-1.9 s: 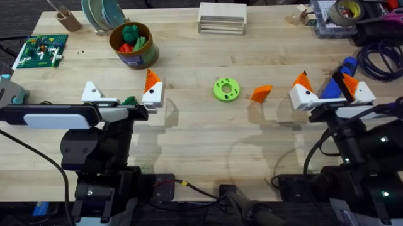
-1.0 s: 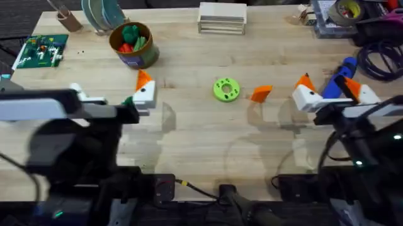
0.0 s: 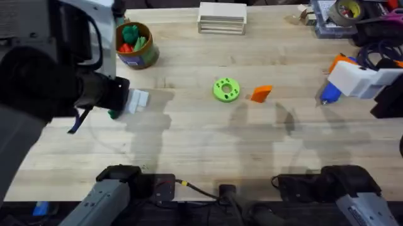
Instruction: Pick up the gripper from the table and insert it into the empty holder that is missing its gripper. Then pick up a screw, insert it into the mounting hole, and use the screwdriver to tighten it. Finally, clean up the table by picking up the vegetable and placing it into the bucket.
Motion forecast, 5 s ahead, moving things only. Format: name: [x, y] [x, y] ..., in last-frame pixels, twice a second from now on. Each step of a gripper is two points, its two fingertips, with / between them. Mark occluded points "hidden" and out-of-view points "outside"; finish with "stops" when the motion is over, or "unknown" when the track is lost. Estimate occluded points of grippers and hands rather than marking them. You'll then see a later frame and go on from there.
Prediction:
left gripper: [79, 95]/[133, 95] [83, 90]/[132, 91] [92, 77]/[144, 83] [110, 54]/[176, 71] [128, 30]/[208, 60] [127, 28]/[208, 58] [139, 28]/[215, 54] [152, 33]/[222, 56] [148, 55]/[214, 77] [150, 68]/[212, 89] [164, 84]/[217, 107]

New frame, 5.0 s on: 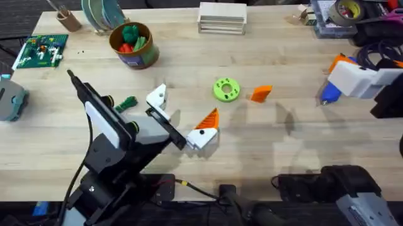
left gripper: [164, 84]/[217, 107] [164, 84]/[217, 107] [164, 84]/[217, 107] [168, 85]/[220, 111] [189, 97]/[230, 141] [198, 103]/[235, 155] stops
right gripper: [341, 54]/[380, 62] [341, 54]/[380, 62] [341, 54]/[380, 62] [341, 54]/[380, 62] [341, 54]/[380, 62] [323, 63]/[359, 66] [292, 79]/[324, 74] [262, 94]/[288, 82] [257, 98]/[275, 87] [259, 97]/[270, 89] [263, 92]/[271, 85]

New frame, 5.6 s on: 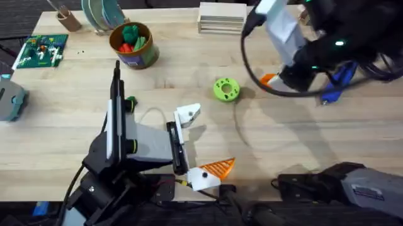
orange gripper finger: [269, 82] [280, 93] [264, 107] [236, 120] [229, 123] [223, 117] [208, 120] [201, 116] [196, 113] stops
left gripper: [200, 104]/[235, 158] [200, 104]/[235, 158] [200, 104]/[235, 158] [200, 104]/[235, 158] [200, 104]/[235, 158] [200, 104]/[235, 157] [198, 102]/[235, 155] [193, 97]/[232, 146] [196, 100]/[234, 152] [196, 100]/[234, 152] [201, 105]/[234, 156]
right gripper: [268, 85]/[273, 81] [283, 96]/[286, 93] [270, 109]/[271, 109] [243, 121]/[243, 124] [237, 122]/[237, 126] [230, 115]/[230, 120] [215, 117]/[216, 122] [208, 112]/[210, 117] [203, 110]/[204, 116] [200, 109]/[202, 115] [199, 108]/[202, 115]

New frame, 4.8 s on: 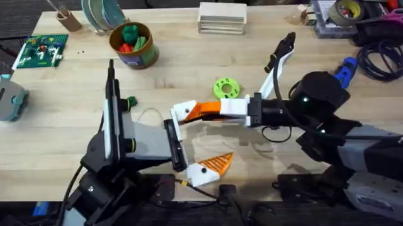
orange gripper finger: [196, 112] [200, 117] [204, 123] [206, 125] [206, 126] [206, 125] [202, 118] [198, 112] stops
left gripper: [196, 100]/[234, 152] [209, 113]/[234, 162] [223, 125]/[235, 172] [228, 130]/[235, 176] [229, 131]/[235, 178] [228, 130]/[235, 175] [223, 120]/[235, 162] [219, 112]/[234, 152] stops
right gripper: [199, 108]/[201, 114] [200, 109]/[204, 115] [201, 109]/[208, 116] [209, 94]/[218, 104] [221, 69]/[232, 82] [225, 65]/[238, 74] [220, 83]/[232, 86] [221, 90]/[232, 90] [220, 97]/[232, 93] stops

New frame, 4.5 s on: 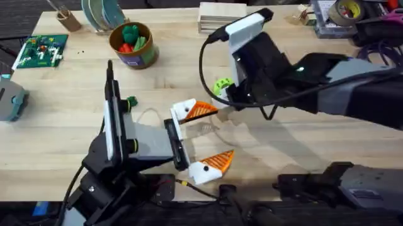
right gripper: [222, 99]/[232, 94] [222, 99]/[231, 94] [222, 99]/[230, 95] [224, 97]/[229, 94] [225, 96]/[231, 93] [225, 98]/[231, 94] [226, 97]/[230, 95] [227, 97]/[230, 95] [228, 96]/[231, 94] [230, 90]/[234, 88] [234, 74]/[238, 72]

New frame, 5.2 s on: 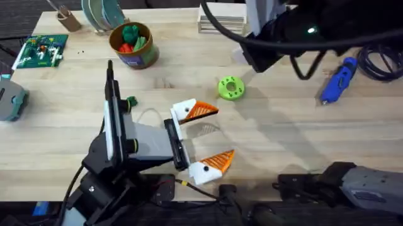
right gripper: [237, 62]/[240, 60] [233, 58]/[236, 56] [205, 85]/[208, 83] [188, 100]/[191, 98] [186, 105]/[189, 102] [186, 106]/[189, 104] [186, 108]/[189, 105] [185, 109]/[188, 107] [185, 110]/[188, 107] [182, 114]/[192, 103] [180, 101]/[202, 82]

